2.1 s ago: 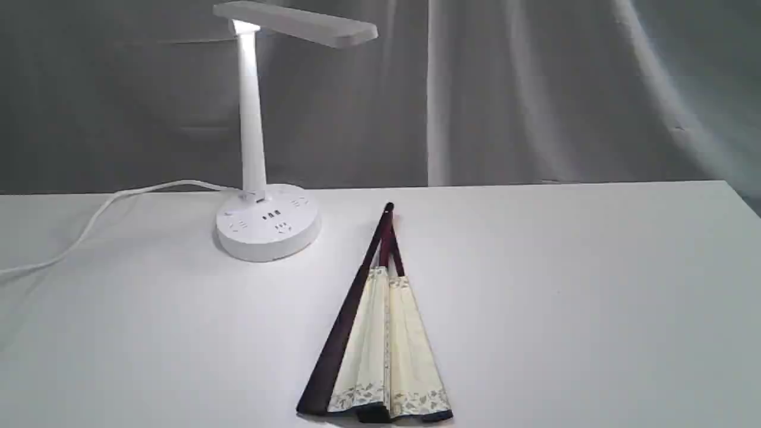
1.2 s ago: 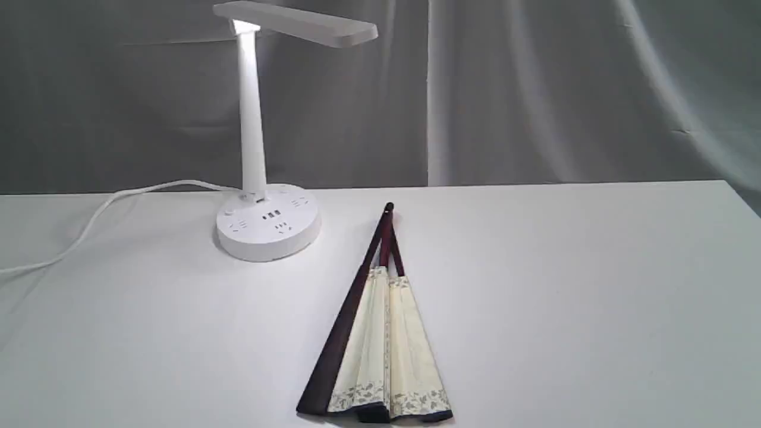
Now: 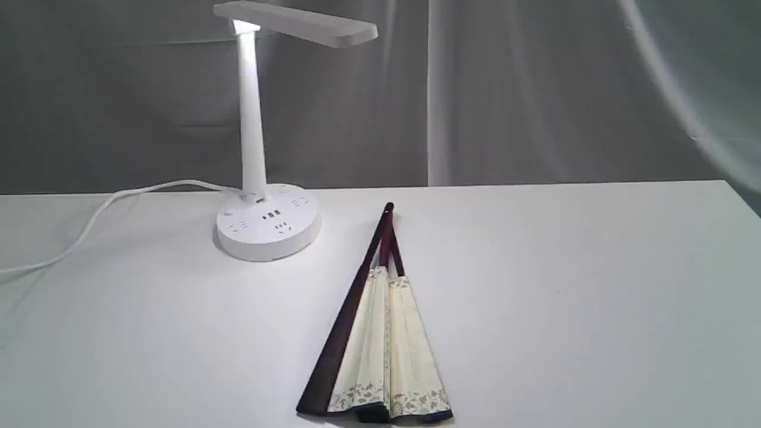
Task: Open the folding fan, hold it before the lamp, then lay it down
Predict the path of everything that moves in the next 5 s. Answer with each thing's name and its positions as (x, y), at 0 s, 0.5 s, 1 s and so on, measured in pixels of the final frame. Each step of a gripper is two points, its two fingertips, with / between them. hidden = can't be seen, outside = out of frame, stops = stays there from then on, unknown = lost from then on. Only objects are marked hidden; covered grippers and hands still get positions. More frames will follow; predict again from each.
robot's left gripper: outside (50, 299)/(51, 298) (126, 309)/(126, 309) (213, 329)/(217, 329) (266, 302)/(292, 303) (308, 286)/(345, 284) (293, 291)/(327, 291) (316, 290)/(344, 284) (292, 259)/(320, 267) (324, 284)/(351, 282) (340, 301)/(365, 299)
robot's right gripper: outside (733, 276)/(733, 276) (671, 303)/(692, 307) (614, 321)/(633, 324) (608, 325)/(627, 328) (608, 325)/(627, 327) (608, 325)/(627, 327) (606, 330)/(625, 333) stops

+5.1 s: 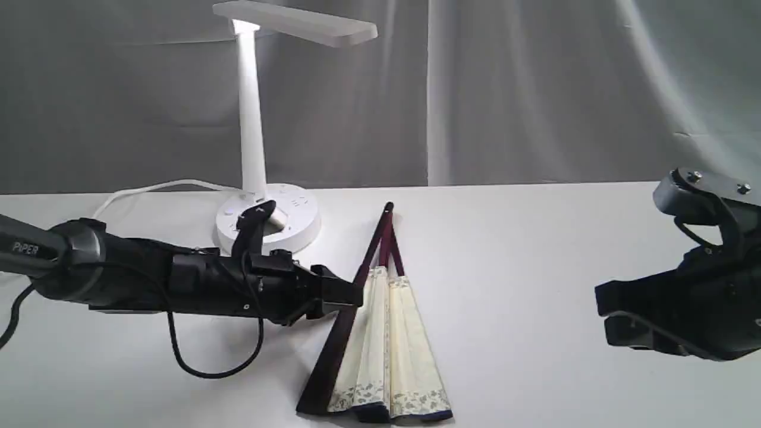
folding paper fan: (376, 336) (386, 339) (392, 340) (378, 330) (371, 309) (370, 278) (371, 258) (371, 259) (371, 260) (360, 253) (359, 253)
robot's left gripper: (341, 303)/(365, 300) (357, 317)/(376, 310) (365, 311)/(369, 310) (368, 293)/(369, 292) (368, 251)/(368, 250) (369, 221)/(369, 220) (373, 195)/(373, 194) (371, 194)/(371, 193) (371, 194)/(371, 193) (359, 190)/(359, 189) (359, 190)/(359, 189)
robot's right gripper: (604, 335)/(623, 338) (605, 335)/(624, 337) (605, 333)/(624, 336) (623, 290)/(642, 291) (651, 222)/(672, 221) (682, 243)/(706, 244) (605, 276)/(610, 279) (493, 262)/(515, 284) (452, 297)/(466, 323) (414, 293)/(424, 314) (384, 291)/(398, 318)

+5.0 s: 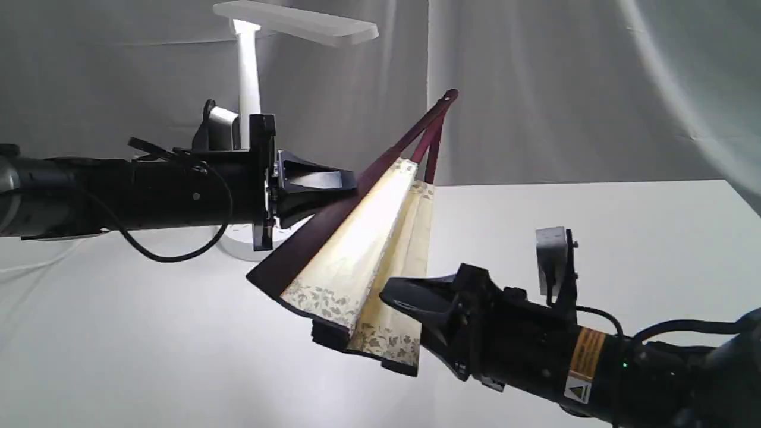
folding paper fan: (359, 253) (359, 251) (356, 239) (358, 243) (363, 245) (359, 256) (361, 268) (380, 282) (392, 290) (398, 296) (425, 301)
robot's left gripper: (359, 190)/(359, 189) (359, 190)/(359, 189) (347, 187)/(348, 183) (343, 236)/(350, 216) (336, 267)/(346, 249) (330, 285)/(336, 277) (310, 287)/(315, 281) (303, 301)/(308, 296) (281, 310)/(287, 306) (266, 323)/(272, 319) (264, 329)/(269, 326)
robot's right gripper: (384, 291)/(398, 318) (372, 282)/(385, 308) (377, 293)/(380, 299) (375, 298)/(377, 302) (381, 290)/(384, 293) (384, 291)/(386, 295) (424, 279)/(426, 283) (485, 267)/(486, 271) (540, 256)/(541, 260) (553, 210)/(553, 215) (604, 199)/(605, 203)

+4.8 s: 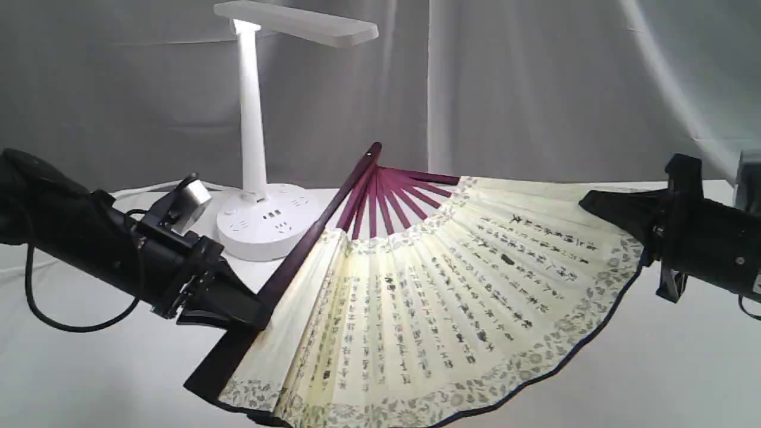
folding paper fan: (414, 300) (442, 303) (446, 290) (442, 296) (448, 302) (456, 292) (461, 260) (461, 222) (452, 181) (487, 157) (468, 136)
robot's left gripper: (264, 327)/(270, 324) (264, 332)/(269, 329) (256, 342)/(261, 340) (242, 345)/(247, 344) (237, 352)/(242, 351) (253, 324)/(257, 322) (244, 279)/(248, 274) (255, 212)/(257, 206) (251, 153)/(252, 148) (238, 125)/(238, 125) (232, 191)/(243, 159)
robot's right gripper: (584, 203)/(584, 207) (622, 192)/(623, 196) (618, 149)/(618, 153) (613, 157)/(614, 161) (636, 162)/(636, 166) (644, 158)/(645, 162) (648, 119)/(648, 123) (646, 89)/(646, 93) (651, 72)/(651, 76) (663, 54)/(662, 58) (661, 39)/(660, 43)

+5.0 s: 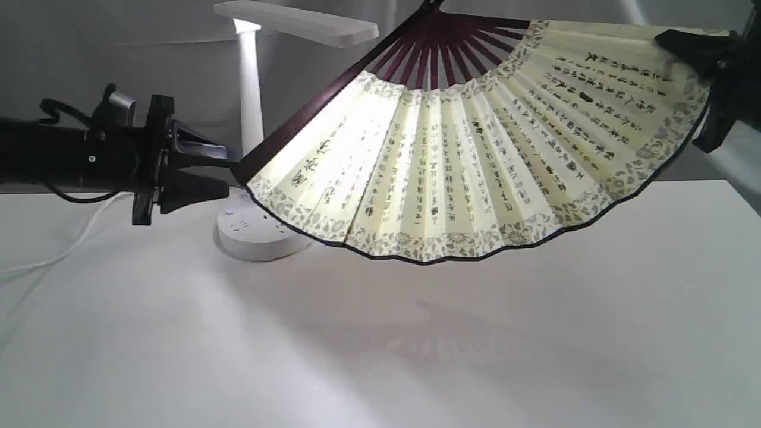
folding paper fan: (468, 136) (470, 132) (472, 137) (472, 135) (469, 128) (475, 137) (483, 116) (473, 97) (471, 85) (476, 82) (469, 83)
robot's left gripper: (232, 191)/(243, 159) (239, 217)/(249, 181) (270, 201)/(277, 162) (255, 242)/(264, 204) (244, 243)/(253, 204) (243, 243)/(252, 203) (200, 267)/(209, 224) (199, 291)/(209, 249) stops
robot's right gripper: (661, 39)/(660, 43) (673, 30)/(672, 35) (652, 24)/(651, 29) (641, 41)/(641, 46) (665, 82)/(664, 87) (691, 83)/(690, 89) (718, 74)/(716, 80) (688, 67)/(685, 73) (705, 51)/(702, 58) (706, 52)/(703, 58) (697, 52)/(694, 59)

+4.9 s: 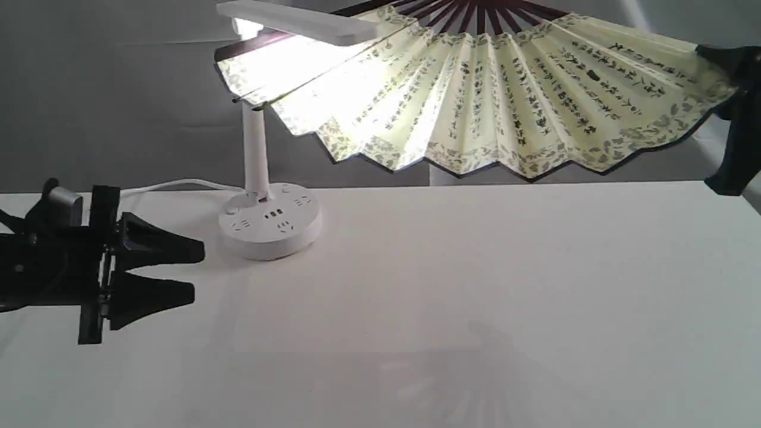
folding paper fan: (476, 83) (445, 81) (446, 87) (444, 109) (443, 130) (446, 172) (440, 226) (444, 266) (454, 298) (453, 311) (454, 332)
robot's left gripper: (198, 292)/(209, 251) (198, 294)/(209, 254) (198, 296)/(209, 255) (198, 296)/(209, 255) (197, 301)/(209, 261) (195, 312)/(209, 273) (177, 347)/(197, 309) (163, 344)/(182, 305) stops
robot's right gripper: (705, 52)/(702, 59) (675, 56)/(672, 62) (675, 61)/(672, 67) (674, 61)/(671, 68) (665, 75)/(662, 82) (659, 143)/(657, 149) (645, 187)/(644, 193) (668, 213)/(667, 219) (649, 269)/(649, 275) (648, 287)/(648, 293) (648, 298)/(651, 317)

